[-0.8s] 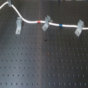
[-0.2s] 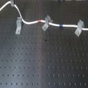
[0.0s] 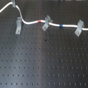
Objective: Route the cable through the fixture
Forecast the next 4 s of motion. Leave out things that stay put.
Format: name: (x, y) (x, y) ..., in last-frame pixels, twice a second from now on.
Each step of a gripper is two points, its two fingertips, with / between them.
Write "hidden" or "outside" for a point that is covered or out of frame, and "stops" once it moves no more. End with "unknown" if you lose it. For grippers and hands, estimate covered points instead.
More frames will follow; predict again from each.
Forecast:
white cable: (38, 21) (37, 22) (36, 23) (37, 23) (37, 23) (36, 23) (35, 24) (35, 24) (37, 24)
robot gripper: (14, 7)/(15, 7) outside (19, 17)/(21, 16) (16, 16)/(17, 15) (14, 14)/(16, 14) (15, 10)/(17, 9) (15, 10)/(17, 10) (15, 14)/(17, 14) (16, 20)/(18, 20)

